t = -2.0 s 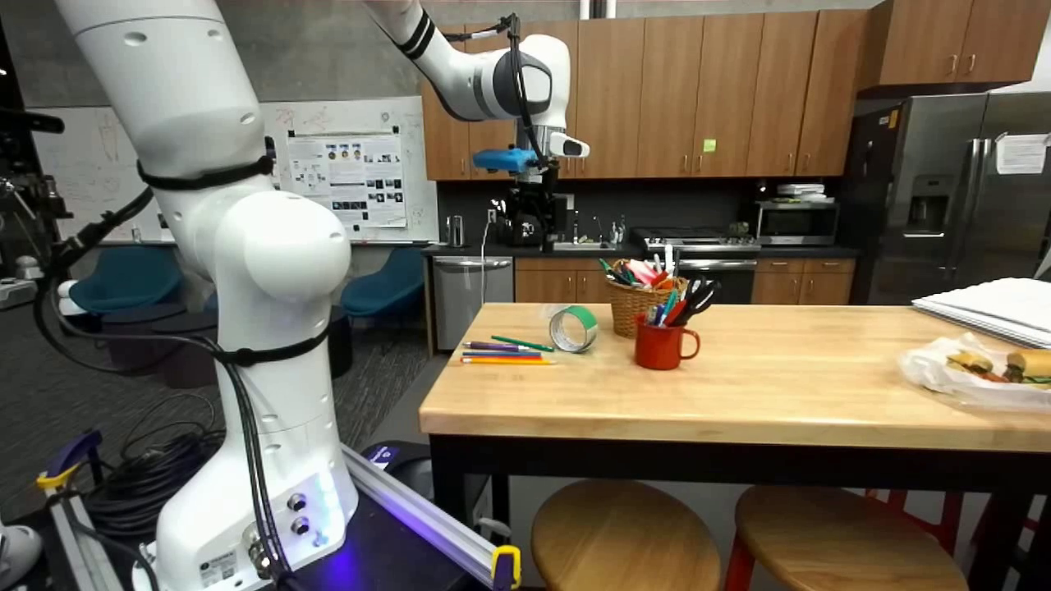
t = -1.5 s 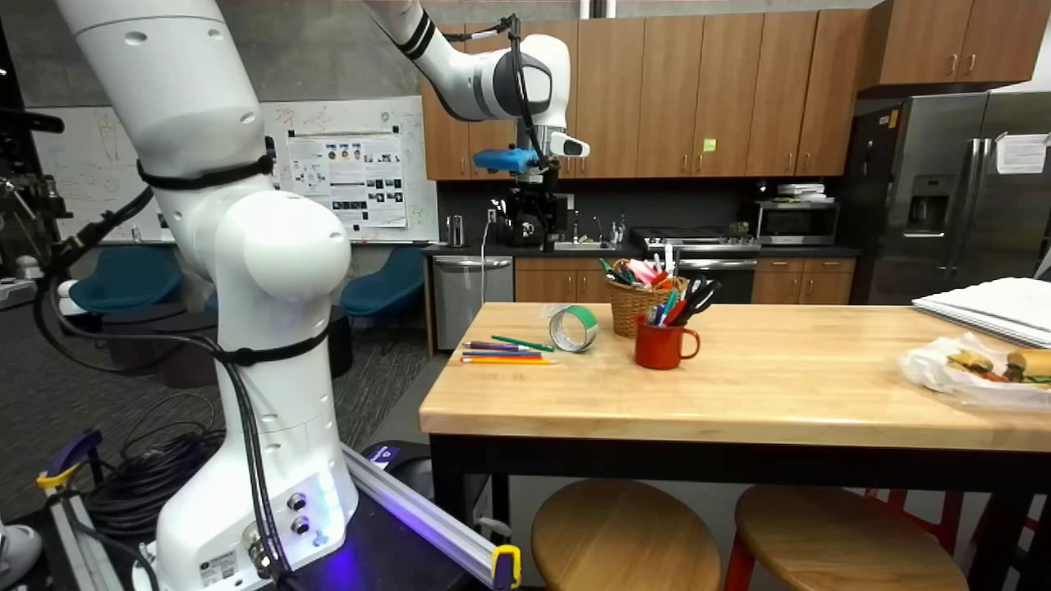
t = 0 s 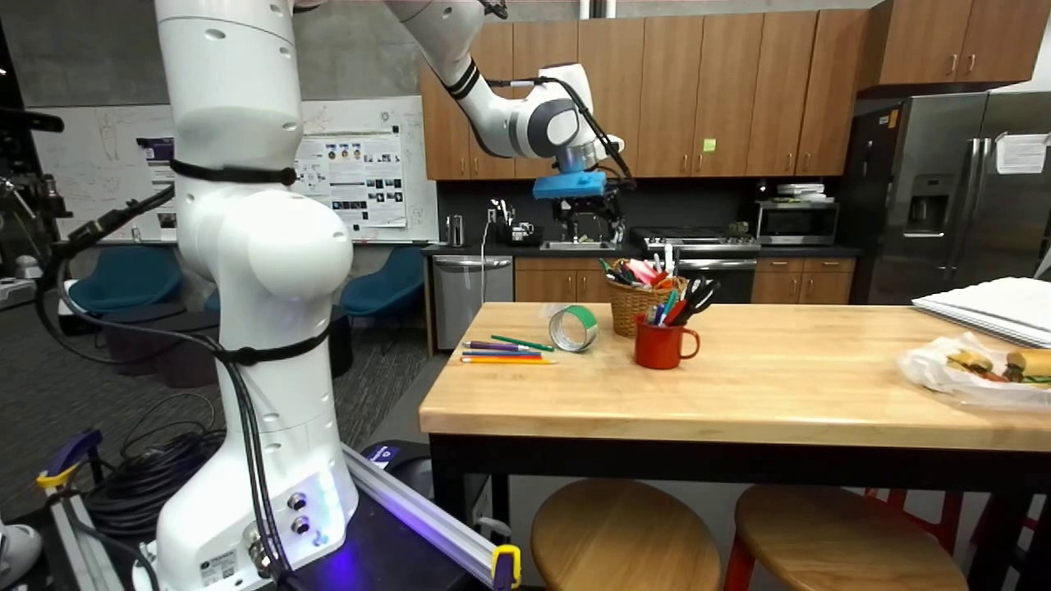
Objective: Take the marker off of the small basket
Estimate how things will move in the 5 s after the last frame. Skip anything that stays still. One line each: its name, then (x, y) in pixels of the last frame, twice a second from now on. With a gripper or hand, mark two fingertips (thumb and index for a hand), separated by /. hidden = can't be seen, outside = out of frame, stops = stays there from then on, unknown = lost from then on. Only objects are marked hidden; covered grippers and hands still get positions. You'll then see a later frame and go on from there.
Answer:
gripper: (611, 238)/(574, 238) (611, 237)/(574, 238) (626, 239)/(587, 244) (649, 241)/(607, 249) (655, 245)/(613, 256) (663, 257)/(621, 269) (674, 252)/(633, 266) (680, 251)/(640, 267) (680, 260)/(650, 271) (656, 268)/(650, 270) (644, 260)/(643, 260)

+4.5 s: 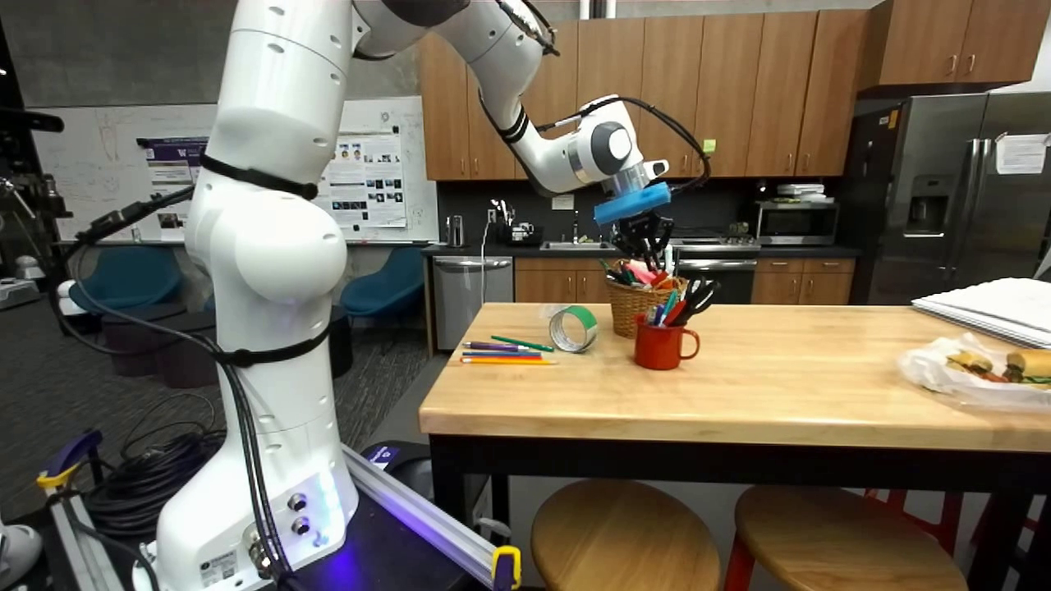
pink sticky note pad: (644, 276) (645, 270) (637, 243) (604, 225) (570, 224) (540, 236) (520, 250) (509, 266) (509, 284) (514, 299) (519, 313)
gripper: (659, 268)/(651, 270) (644, 261)/(643, 261) (640, 231)/(639, 231) (600, 207)/(600, 207) (575, 208)/(575, 208) (543, 228)/(543, 228) (525, 239)/(525, 239) (515, 259)/(515, 259) (517, 277)/(517, 277) (521, 291)/(514, 283) (524, 283)/(510, 266)

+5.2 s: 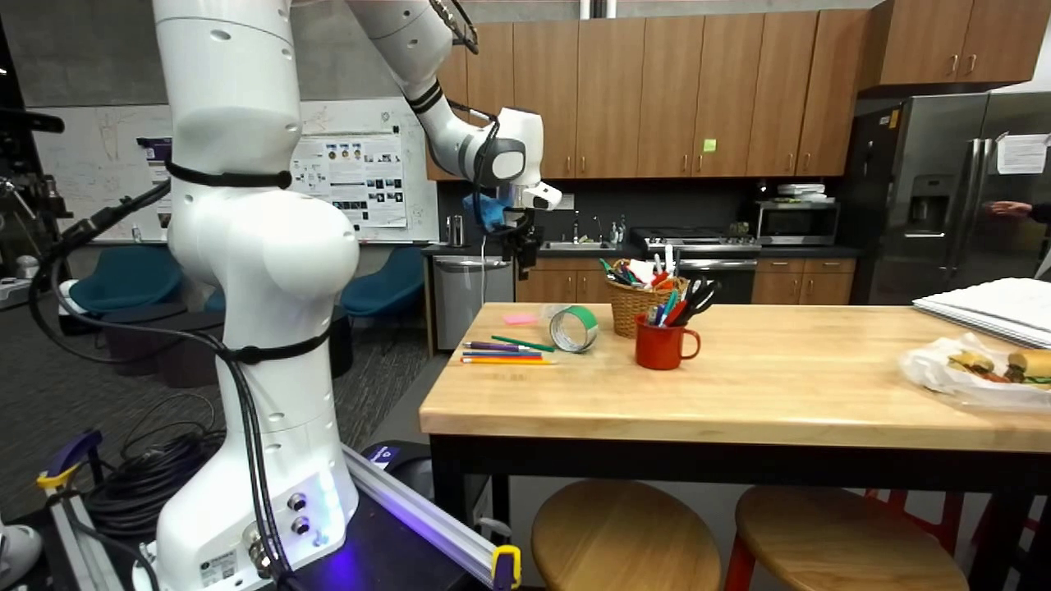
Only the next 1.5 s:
human hand: (994, 204)/(984, 207) (991, 186)/(987, 191) (1002, 184)/(998, 189) outside
gripper: (522, 280)/(506, 263) (513, 275)/(492, 261) (506, 269)/(477, 259) (507, 259)/(471, 251)

